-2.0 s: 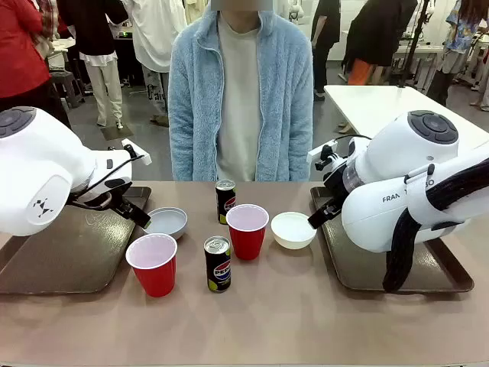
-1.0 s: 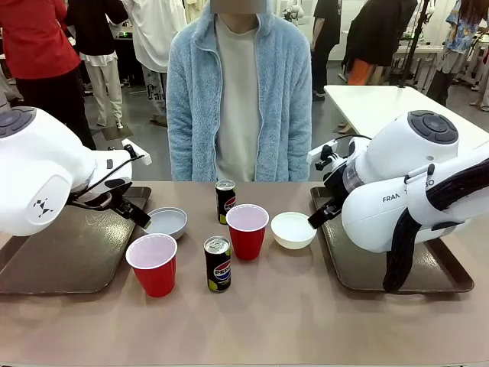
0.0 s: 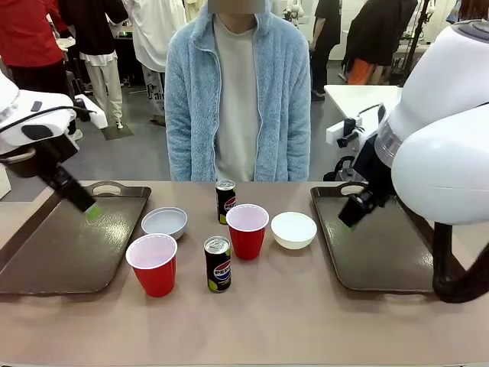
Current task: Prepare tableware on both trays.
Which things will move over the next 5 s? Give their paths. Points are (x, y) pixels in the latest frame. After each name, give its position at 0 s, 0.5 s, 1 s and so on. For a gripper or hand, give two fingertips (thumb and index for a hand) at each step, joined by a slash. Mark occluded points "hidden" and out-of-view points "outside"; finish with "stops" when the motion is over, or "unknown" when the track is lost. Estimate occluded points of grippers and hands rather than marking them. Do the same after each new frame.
red plastic cup: (153, 265) (153, 265) (153, 265) (153, 265) (153, 265) (153, 265) (153, 265) (154, 255) (215, 115) (215, 102) (128, 162)
hand on the left: outside outside outside outside outside (189, 177)/(165, 190) (184, 225)/(113, 252) (179, 239)/(124, 255) (210, 86)/(209, 122) (212, 76)/(214, 103) (147, 141)/(101, 153)
robot's left gripper: (93, 218)/(70, 196) (86, 232)/(64, 211) (52, 210)/(61, 214) outside outside outside stops
robot's right gripper: (379, 207)/(347, 229) (384, 216)/(350, 236) (381, 200)/(362, 189) (460, 204)/(473, 169) (480, 232)/(487, 196) (484, 230)/outside (484, 231)/outside (480, 226)/(481, 192) (453, 162)/(423, 128) (395, 189)/(352, 177) (375, 201)/(334, 192)

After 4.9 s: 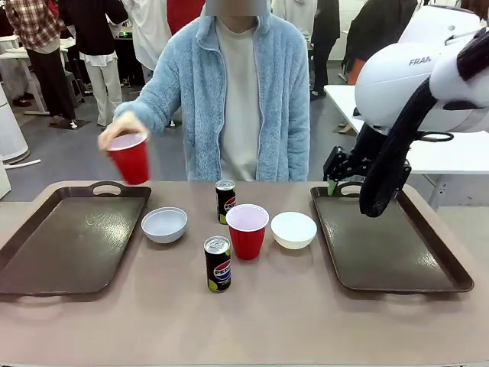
red plastic cup: (129, 158) (121, 181) (118, 190) stops
black Pepsi can: (225, 202) (225, 202) (225, 202) (225, 202) (225, 202) (225, 202) (225, 202) (225, 202) (225, 202) (245, 192) (276, 185)
white bowl: (293, 230) (293, 230) (293, 230) (293, 230) (293, 230) (302, 229) (325, 227) (348, 224) (380, 214) (386, 210) (381, 219)
hand on the left: (147, 136)/(102, 149) (144, 163)/(93, 169) (158, 176)/(134, 181) outside outside outside outside outside outside outside outside
hand on the right: outside outside outside outside outside outside outside (253, 169)/(263, 177) (239, 180)/(238, 193) (246, 178)/(242, 194) (269, 166)/(270, 181)
robot's right gripper: (372, 202)/(331, 193) (364, 194)/(325, 188) (338, 212)/(303, 209) (332, 226)/(301, 223) (320, 234)/(306, 233) (312, 232)/(309, 231) (314, 226)/(312, 226) (357, 217)/(355, 217) (412, 216)/(410, 215) (413, 206)/(411, 206) (399, 218)/(397, 218)

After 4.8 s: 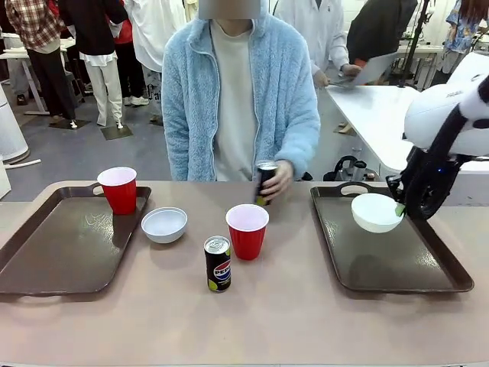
black Pepsi can: (264, 183) (293, 188) (322, 193) (345, 196) stops
white bowl: (377, 213) (387, 228) (397, 244) (403, 255) (394, 247) (386, 239) (380, 232) stops
hand on the left: outside outside outside outside outside outside outside outside outside (191, 169)/(188, 176) (203, 183)/(196, 192)
hand on the right: (263, 168)/(263, 184) (279, 164)/(280, 176) (294, 159)/(297, 167) (307, 156)/(310, 161) outside outside outside outside outside outside outside
robot's right gripper: (401, 215)/(399, 215) (418, 241)/(416, 241) (466, 270)/(463, 270) (426, 245)/(424, 245) (403, 224)/(401, 223) (403, 234)/(401, 234) (409, 233)/(395, 229) (434, 222)/(393, 216) (445, 216)/(393, 210) (446, 217)/(395, 211) (451, 213)/(400, 202)

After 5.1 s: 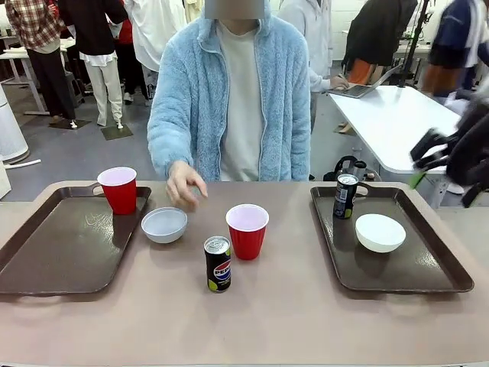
black Pepsi can: (218, 264) (218, 264) (209, 254) (206, 150) (215, 87) (173, 112) (117, 156) (61, 200) stops
hand on the left: (206, 196)/(196, 205) (231, 239)/(206, 262) (215, 229)/(200, 260) (202, 137)/(209, 163) (205, 80)/(223, 94) (168, 102)/(173, 115) (119, 141)/(108, 155) (71, 179)/(43, 194) (83, 151)/(73, 158) outside outside
robot's left gripper: outside (44, 166)/(10, 173) (100, 179)/(62, 177) (104, 199)/(68, 192) (24, 233)/outside (28, 231)/(1, 221) (72, 218)/(41, 207) (120, 194)/(83, 186) (153, 181)/(116, 180) (154, 188)/(117, 186) (168, 215)/(136, 209)
robot's right gripper: (460, 207)/(410, 190) outside outside outside stops

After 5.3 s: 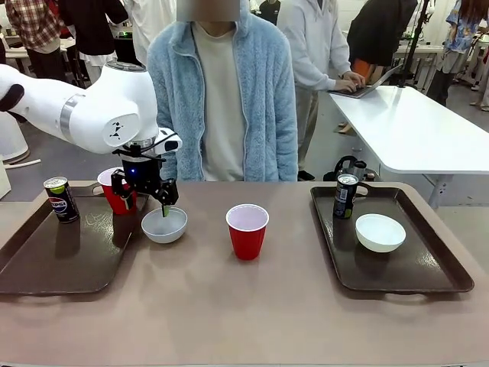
red plastic cup: (247, 231) (247, 231) (247, 231) (247, 231) (247, 231) (246, 216) (245, 198) (248, 162) (256, 97) (358, 143) (396, 186)
hand on the right: outside outside outside (283, 176)/(292, 183) (275, 164)/(283, 174) (264, 166)/(274, 184) (253, 171)/(264, 197) (250, 152)/(258, 179) (258, 95)/(258, 112) (348, 131)/(366, 143) (376, 179)/(401, 181)
robot's left gripper: (165, 215)/(133, 208) (166, 224)/(149, 222) (162, 224)/(152, 224) (163, 218)/(151, 216) (168, 211)/(140, 208) (165, 223)/(136, 220) (153, 230)/(149, 229) (155, 229)/(147, 228) (145, 221)/(140, 220) (85, 211)/(81, 211) (114, 214)/(87, 215)

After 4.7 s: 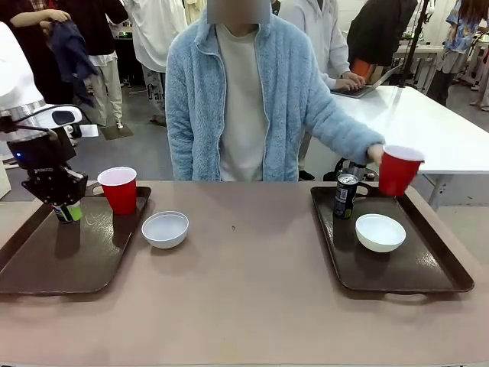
red plastic cup: (399, 170) (394, 196) stops
grey bowl: (165, 229) (165, 229) (165, 229) (165, 229) (165, 229) (160, 224) (142, 221) (91, 227) (89, 235) (87, 244) (86, 250)
hand on the right: (380, 155)/(405, 167) (373, 194)/(399, 191) outside outside outside outside outside outside outside outside outside
robot's left gripper: (78, 219)/(74, 219) (134, 204)/(103, 206) (153, 208)/(129, 208) (160, 224)/(140, 222) (156, 229)/(146, 228) (152, 225)/(150, 225) (129, 213)/(128, 212) (67, 227)/(66, 226) (77, 241)/(54, 240) (81, 239)/(50, 238) (67, 218)/(31, 216)

